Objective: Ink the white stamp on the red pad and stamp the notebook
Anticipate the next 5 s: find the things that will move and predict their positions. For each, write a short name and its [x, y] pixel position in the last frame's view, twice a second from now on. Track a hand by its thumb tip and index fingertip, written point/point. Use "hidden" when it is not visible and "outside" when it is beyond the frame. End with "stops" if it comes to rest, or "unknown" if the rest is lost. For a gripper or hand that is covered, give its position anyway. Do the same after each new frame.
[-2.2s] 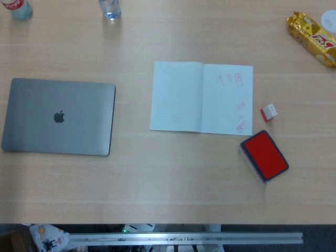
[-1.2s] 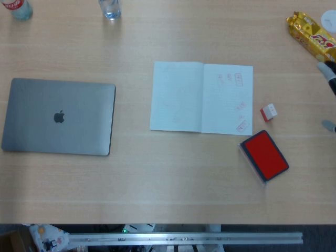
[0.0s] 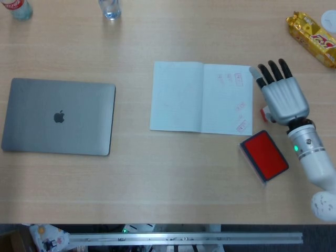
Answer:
white stamp with red base: [269, 112] [270, 112] [273, 112] [275, 111] [275, 111] [275, 111] [275, 111] [274, 111] [275, 110] [273, 112] [270, 126]
five-fingered robot hand: [267, 115]/[251, 68] [271, 115]/[256, 69] [279, 114]/[263, 69] [282, 117]/[266, 76] [281, 118]/[272, 91] [281, 117]/[276, 100] [281, 115]/[276, 101] [280, 114]/[276, 102] [280, 112]/[277, 103] [279, 114]/[276, 106] [276, 129]/[272, 120]

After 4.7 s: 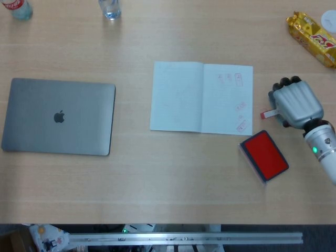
white stamp with red base: [271, 113] [269, 135] [265, 144] [262, 147] [261, 148] [261, 148] [266, 139] [249, 124] [229, 122] [222, 124] [221, 125]
five-fingered robot hand: [278, 116]/[274, 107] [275, 137]/[270, 129] [272, 146]/[266, 138] [269, 149]/[264, 141] [268, 150]/[263, 142] [268, 150]/[263, 142] [273, 142]/[267, 134] [257, 126]/[252, 117] [235, 123]/[230, 116] [228, 125]/[223, 117] [227, 126]/[221, 119]

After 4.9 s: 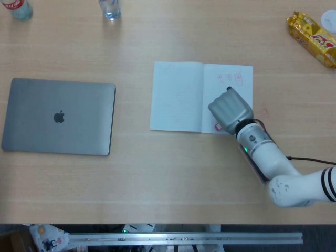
white stamp with red base: [222, 125] [221, 125] [221, 126] [225, 117] [223, 116] [221, 116] [222, 117] [221, 117] [227, 106] stops
five-fingered robot hand: [227, 126]/[222, 119] [226, 126]/[221, 120] [226, 127]/[221, 120] [231, 118]/[226, 111] [230, 117]/[225, 109] [227, 117]/[222, 110] [227, 118]/[222, 110] [226, 118]/[222, 110] [233, 108]/[229, 100] stops

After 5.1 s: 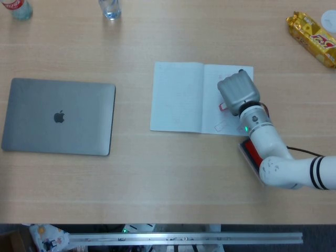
white stamp with red base: [226, 106] [225, 106] [225, 106] [224, 106] [226, 104] [254, 106] [269, 113] [275, 118] stops
five-fingered robot hand: [232, 108]/[228, 100] [230, 108]/[226, 100] [230, 108]/[225, 100] [229, 108]/[225, 100] [232, 106]/[228, 98] [259, 108]/[255, 100] [274, 115]/[270, 107] [280, 121]/[276, 112] [280, 121]/[275, 111] [279, 120]/[271, 106] [280, 120]/[272, 106]

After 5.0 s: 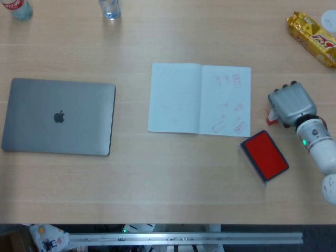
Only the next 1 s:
five-fingered robot hand: [280, 120]/[272, 106] [285, 118]/[277, 104] [319, 107]/[316, 94]

